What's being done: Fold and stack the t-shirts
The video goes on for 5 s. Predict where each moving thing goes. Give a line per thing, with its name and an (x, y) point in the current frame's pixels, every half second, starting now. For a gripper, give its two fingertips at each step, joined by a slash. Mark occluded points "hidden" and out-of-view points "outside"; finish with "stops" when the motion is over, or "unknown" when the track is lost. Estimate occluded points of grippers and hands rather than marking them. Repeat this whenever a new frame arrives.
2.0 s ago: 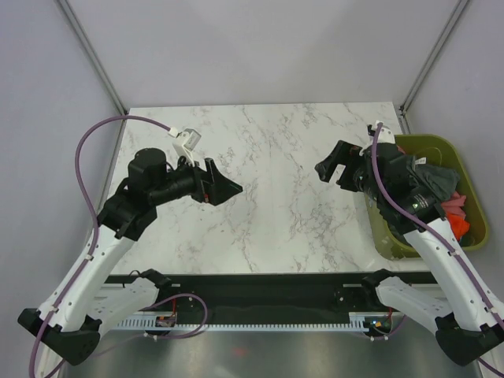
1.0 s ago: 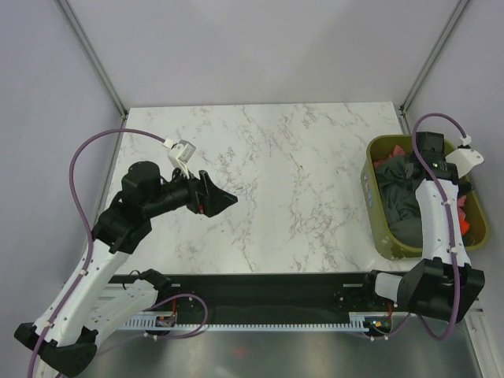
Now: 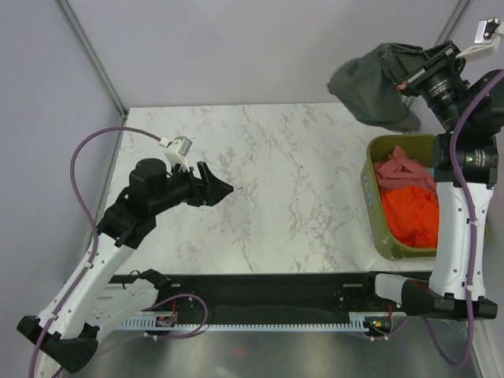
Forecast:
dark grey t-shirt: (376, 85) (274, 189) (252, 211) (251, 211) (251, 207) (262, 127) (268, 191) (258, 180) (232, 162) (249, 153) (260, 145)
robot's left gripper: (215, 185)/(232, 187) (206, 195)/(224, 193) (206, 211)/(225, 203) (226, 187)/(239, 180) (237, 184)/(237, 184) (203, 118)/(203, 118) (191, 206)/(191, 206) (180, 144)/(180, 144) (175, 83)/(175, 83) (232, 85)/(232, 85) (176, 77)/(176, 77)
robot's right gripper: (384, 52)/(384, 52) (294, 189)/(296, 190) (294, 192)/(305, 194) (277, 189)/(287, 188) (285, 189)/(285, 189) (341, 121)/(341, 121) (338, 196)/(338, 196) (339, 157)/(339, 157) (349, 146)/(349, 146) (346, 155)/(346, 155) (371, 145)/(371, 145)

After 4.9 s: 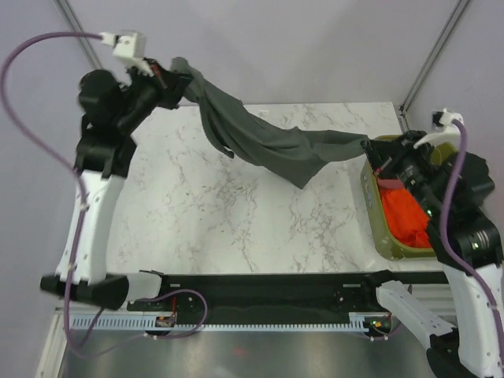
dark grey t-shirt: (263, 137) (233, 204) (255, 188) (267, 184) (269, 183) (273, 179) (268, 178) stops
robot's left gripper: (192, 74)/(192, 74) (130, 100)/(130, 100) (228, 100)/(228, 100) (229, 122)/(243, 121) (218, 203)/(231, 200) (227, 218)/(235, 215) (191, 189)/(200, 184) (185, 197)/(197, 190) (188, 220)/(200, 213) (188, 219)/(199, 212) (191, 215)/(193, 214)
robot's right gripper: (365, 139)/(365, 139) (384, 165)/(384, 165) (345, 176)/(345, 176) (340, 190)/(340, 190) (343, 190)/(343, 190) (345, 193)/(345, 193) (327, 213)/(327, 213) (326, 212)/(336, 215) (327, 225)/(334, 229) (328, 232)/(335, 236) (327, 237)/(330, 239)

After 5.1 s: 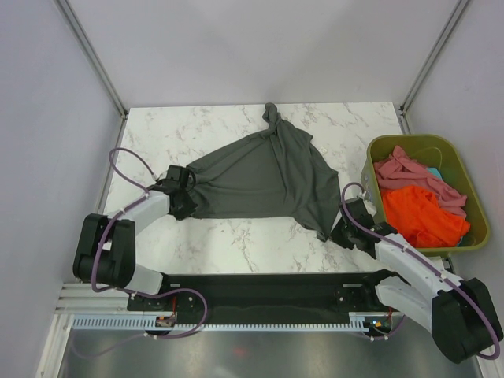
robot's left gripper: (191, 214)/(191, 214) (182, 206)/(183, 206) (176, 218)/(185, 211) (176, 220)/(186, 213) (177, 220)/(186, 213) (173, 214)/(184, 205) (174, 221)/(181, 212) (176, 210)/(176, 210) (170, 199)/(176, 194) (170, 213)/(176, 207) (173, 223)/(179, 217)
robot's right gripper: (328, 237)/(329, 238) (331, 232)/(331, 232) (321, 231)/(326, 234) (318, 238)/(324, 242) (319, 239)/(324, 242) (322, 232)/(322, 232) (316, 231)/(316, 231) (320, 223)/(320, 223) stops

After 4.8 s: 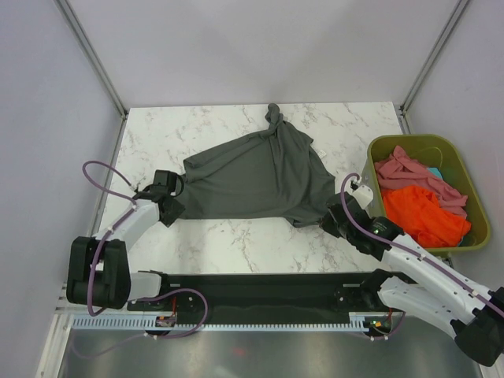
dark grey t-shirt: (265, 177) (265, 177) (263, 178) (258, 181) (253, 184) (258, 180) (265, 175) (269, 183) (251, 140) (264, 114) (263, 158)
robot's left gripper: (173, 220)/(178, 214) (174, 222)/(178, 217) (177, 214)/(177, 214) (144, 116)/(144, 116) (133, 113)/(133, 113) (120, 50)/(120, 50) (106, 78)/(106, 78) (145, 107)/(145, 107) (171, 73)/(171, 73) (160, 91)/(160, 91) (172, 205)/(172, 205)
robot's right gripper: (321, 221)/(321, 221) (321, 222)/(321, 222) (322, 222)/(322, 222) (350, 124)/(350, 124) (380, 114)/(380, 114) (341, 54)/(341, 54) (408, 79)/(408, 79) (390, 94)/(390, 94) (324, 55)/(324, 55) (365, 71)/(365, 71) (337, 209)/(337, 209)

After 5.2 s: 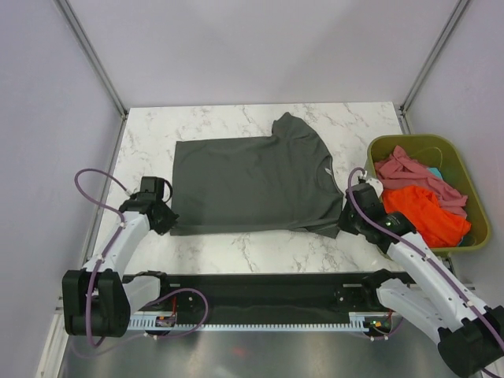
robot's left gripper: (173, 226)/(173, 226) (171, 227)/(171, 227) (171, 223)/(171, 223) (161, 218)/(161, 218) (167, 203)/(167, 203) (172, 197)/(172, 197) (174, 195)/(174, 195) (177, 192)/(177, 192) (178, 189)/(178, 189) (177, 187)/(177, 186) (172, 187)/(177, 184)
robot's right gripper: (338, 222)/(338, 222) (337, 234)/(337, 234) (323, 250)/(323, 250) (325, 219)/(325, 219) (325, 197)/(325, 197) (320, 182)/(320, 182) (315, 175)/(315, 175) (320, 169)/(320, 169) (320, 166)/(320, 166) (318, 166)/(318, 166) (315, 159)/(315, 159)

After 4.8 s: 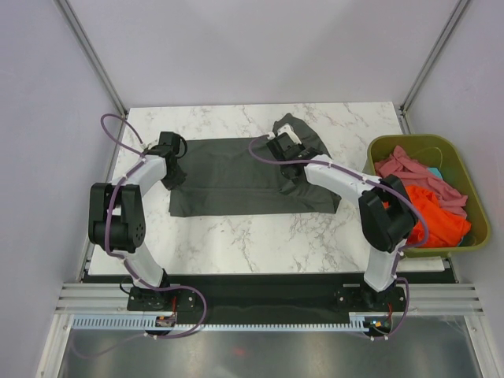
dark grey t-shirt: (255, 173) (255, 173) (255, 173) (253, 174) (244, 175) stops
robot's left gripper: (174, 187)/(178, 185) (167, 188)/(173, 183) (174, 216)/(182, 210) (174, 214)/(175, 213) (160, 208)/(160, 208) (151, 199)/(162, 189) (210, 179)/(220, 173) (252, 177)/(260, 174) (265, 183)/(273, 181) (274, 184)/(274, 184) (272, 183)/(272, 183)
robot's right gripper: (314, 163)/(314, 163) (314, 154)/(322, 152) (326, 203)/(334, 203) (327, 209)/(334, 209) (319, 220)/(327, 219) (305, 200)/(313, 199) (294, 182)/(301, 180) (296, 175)/(299, 174) (295, 179)/(296, 179) (293, 177)/(293, 177) (290, 171)/(290, 171)

